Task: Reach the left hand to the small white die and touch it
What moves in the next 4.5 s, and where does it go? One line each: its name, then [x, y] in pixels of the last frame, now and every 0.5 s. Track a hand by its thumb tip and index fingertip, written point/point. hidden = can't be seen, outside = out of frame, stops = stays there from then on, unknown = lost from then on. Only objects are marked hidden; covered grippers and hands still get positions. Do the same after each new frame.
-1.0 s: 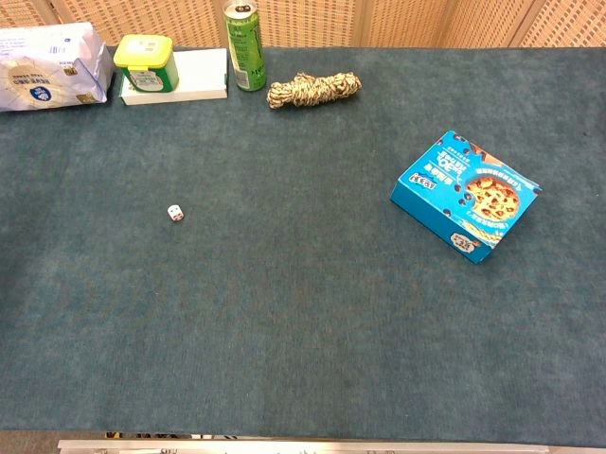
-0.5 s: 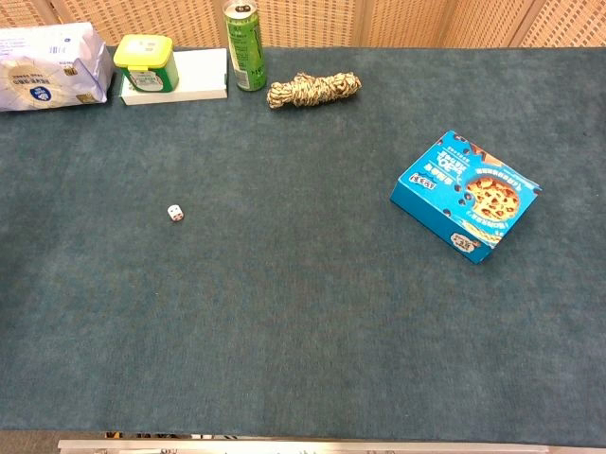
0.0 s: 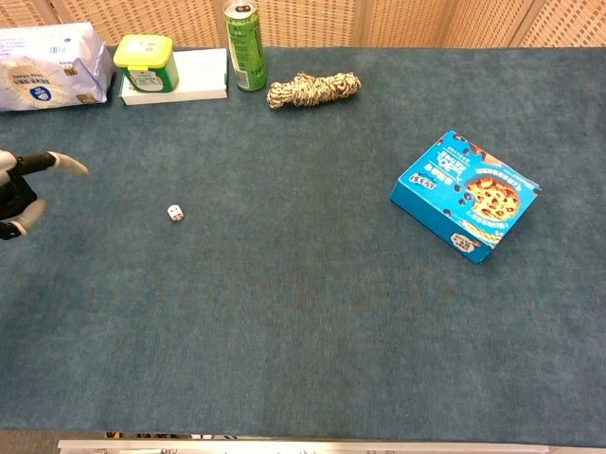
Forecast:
small white die: [175, 213] [175, 213] [177, 212] [185, 207] [191, 206] [193, 205] [198, 200] [205, 194] stops
white robot hand: [43, 202]/[87, 172] [101, 226]/[145, 215] [127, 224]/[165, 214] [140, 218]/[178, 208] [141, 215]/[180, 201] [135, 223]/[175, 209] [156, 219]/[194, 205] [165, 204]/[203, 190] [129, 176]/[169, 146] outside

